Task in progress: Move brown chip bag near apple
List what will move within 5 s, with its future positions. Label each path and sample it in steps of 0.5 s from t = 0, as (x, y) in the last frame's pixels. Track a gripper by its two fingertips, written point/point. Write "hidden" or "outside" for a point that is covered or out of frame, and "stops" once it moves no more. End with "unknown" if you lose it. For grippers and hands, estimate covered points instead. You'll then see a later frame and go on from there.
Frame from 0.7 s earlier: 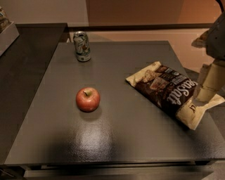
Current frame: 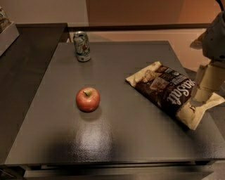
brown chip bag: (173, 93) (173, 93) (173, 93) (173, 93) (173, 93) (173, 93) (173, 92) (172, 91) (168, 87) (159, 84) (146, 84)
robot gripper: (196, 104)/(192, 46) (187, 104)/(192, 52) (178, 104)/(193, 57) (175, 105)/(191, 63) (173, 105)/(190, 68) (171, 107)/(188, 73) (169, 107)/(185, 76) (170, 105)/(180, 82) (168, 100)/(173, 88) (162, 97)/(165, 90) (150, 96)/(153, 90)

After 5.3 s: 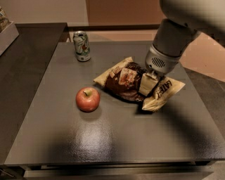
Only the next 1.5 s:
brown chip bag: (137, 84) (126, 84) (121, 85) (120, 85)
robot gripper: (142, 96)/(145, 89) (132, 97)/(134, 90) (127, 97)/(129, 90) (125, 97)/(128, 91)

